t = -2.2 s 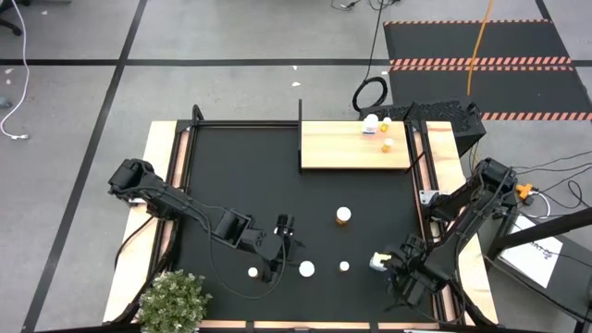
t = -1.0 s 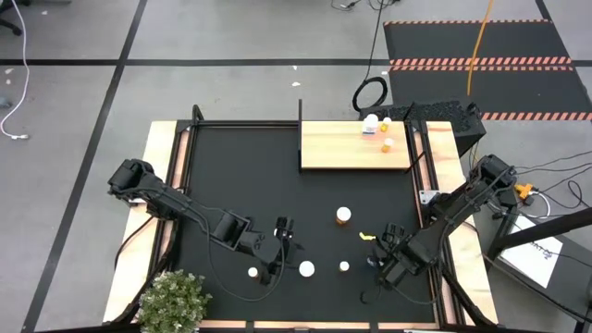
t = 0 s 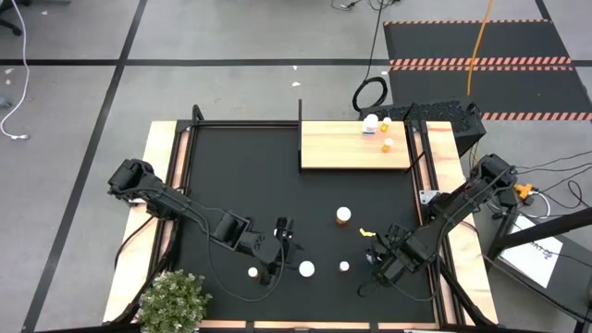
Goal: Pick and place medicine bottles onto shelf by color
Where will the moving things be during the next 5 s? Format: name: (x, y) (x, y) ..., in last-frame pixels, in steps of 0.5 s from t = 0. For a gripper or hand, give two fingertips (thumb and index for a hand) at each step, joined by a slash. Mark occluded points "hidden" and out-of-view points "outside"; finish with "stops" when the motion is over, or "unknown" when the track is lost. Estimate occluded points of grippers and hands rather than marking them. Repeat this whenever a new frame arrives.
white medicine bottle: (376, 260) (364, 230) (354, 198) (354, 161) (361, 146) (365, 139) (369, 140) (371, 143) stops
left gripper: (304, 249)/(295, 268) (304, 249)/(295, 269) (304, 248)/(295, 269) (303, 240)/(296, 261) (304, 232)/(298, 252) stops
right gripper: (369, 254)/(379, 268) (359, 225)/(367, 238) (351, 192)/(356, 205) (354, 155)/(354, 169) (363, 140)/(360, 153) (368, 133)/(363, 146) (371, 133)/(366, 146) (374, 136)/(369, 149) (375, 137)/(369, 150) stops

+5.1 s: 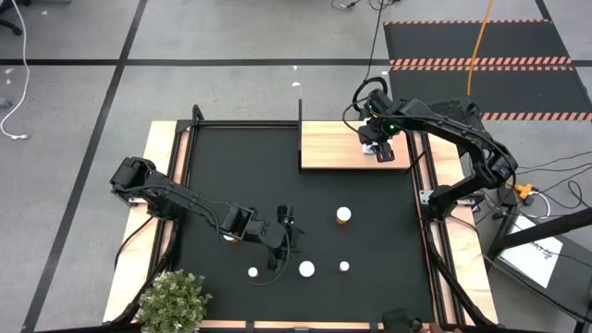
left gripper: (304, 232)/(299, 252) (304, 232)/(299, 252) (304, 233)/(298, 253) (299, 236)/(293, 257) (285, 231)/(279, 254) (280, 228)/(274, 252) (282, 227)/(277, 251) (287, 224)/(282, 248) (286, 224)/(281, 246) (284, 227)/(280, 246) (284, 229)/(280, 244)
right gripper: (375, 134)/(364, 154) (371, 133)/(362, 153) (356, 143)/(351, 162) (340, 181)/(341, 200) (342, 196)/(346, 217) (343, 203)/(349, 224) stops

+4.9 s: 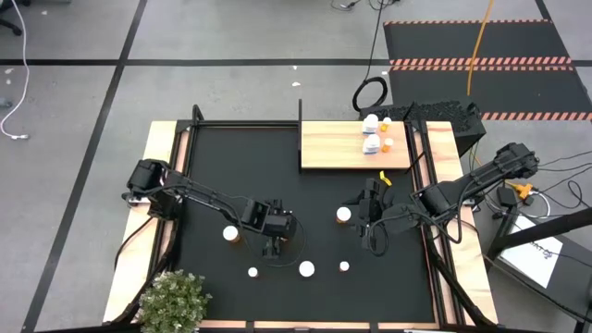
orange bottle with white cap: hidden hidden hidden (298, 202) (313, 179) (329, 155) (337, 142) (337, 157) (341, 166) stops
left gripper: (284, 228)/(280, 244) (284, 229)/(281, 242) (292, 214)/(289, 227) (301, 198)/(299, 211) (314, 174)/(315, 187) (328, 150)/(330, 163) (336, 137)/(338, 149) (340, 152)/(336, 165) (344, 161)/(339, 173) (346, 161)/(340, 173) (340, 154)/(331, 172)
right gripper: (343, 203)/(349, 224) (343, 203)/(349, 224) (343, 203)/(348, 224) (345, 203)/(349, 224) (353, 203)/(354, 222) (362, 203)/(360, 221) (370, 190)/(366, 209) (362, 164)/(358, 186) (346, 156)/(341, 177) stops

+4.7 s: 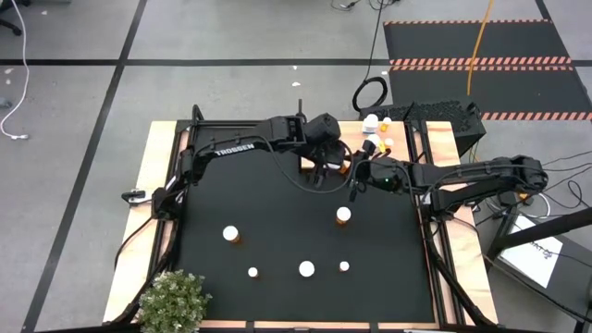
orange bottle with white cap: (342, 166) (347, 164) (352, 162) (353, 166) (355, 170) stops
left gripper: (347, 161)/(340, 173) (339, 151)/(331, 170) (351, 158)/(345, 179) (357, 162)/(355, 186) (356, 162)/(352, 183) (354, 163)/(351, 183) (352, 165)/(349, 182) stops
right gripper: (343, 156)/(338, 176) (350, 155)/(344, 174) (358, 154)/(352, 172) (360, 157)/(354, 175) (360, 162)/(355, 181) (359, 162)/(354, 181) (357, 163)/(354, 181) (359, 162)/(355, 182) (362, 160)/(358, 180) (358, 160)/(358, 179) (357, 163)/(357, 182)

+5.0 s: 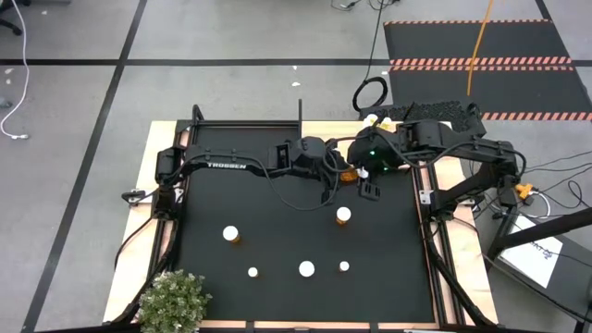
orange bottle with white cap: (353, 173) (353, 173) (354, 172) (354, 172) (354, 172) (351, 158) (348, 141) (346, 124) (351, 124) stops
left gripper: (350, 167)/(347, 183) (350, 167)/(347, 183) (350, 167)/(347, 183) (350, 167)/(347, 183) (348, 163)/(348, 187) (337, 164)/(337, 189) (324, 166)/(323, 191) (311, 169)/(309, 193) stops
right gripper: (357, 163)/(357, 182) (360, 164)/(361, 182) (361, 164)/(362, 179) (361, 164)/(362, 178) (361, 164)/(362, 178) (359, 150)/(356, 163) (356, 133)/(350, 144) (354, 116)/(344, 126) (357, 117)/(346, 127) stops
hand on the right: outside outside outside outside outside outside outside (384, 319)/(388, 303) (384, 310)/(389, 294) stops

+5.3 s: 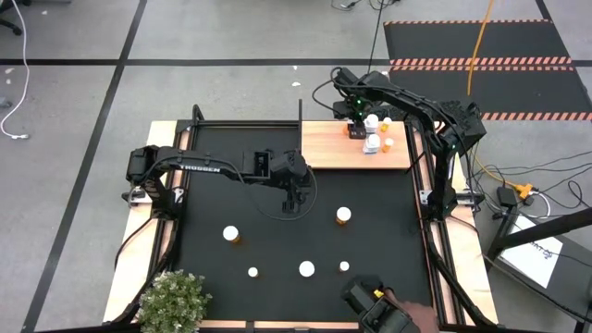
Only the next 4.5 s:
left gripper: (310, 172)/(307, 196) (310, 172)/(307, 196) (310, 171)/(307, 195) (309, 175)/(307, 199) (309, 186)/(306, 210) (314, 201)/(311, 223) (322, 212)/(317, 234) (332, 218)/(329, 241) (331, 216)/(328, 239) (324, 216)/(321, 240)
right gripper: (357, 120)/(346, 129) (359, 118)/(344, 130) (360, 117)/(342, 131) (354, 117)/(340, 133) (348, 138)/(342, 156) (349, 180)/(346, 199) (348, 196)/(346, 215) (348, 209)/(352, 228) stops
hand on the right: (381, 308)/(387, 291) (381, 308)/(387, 290) (379, 305)/(385, 287) (378, 320)/(384, 303) outside outside outside outside outside outside

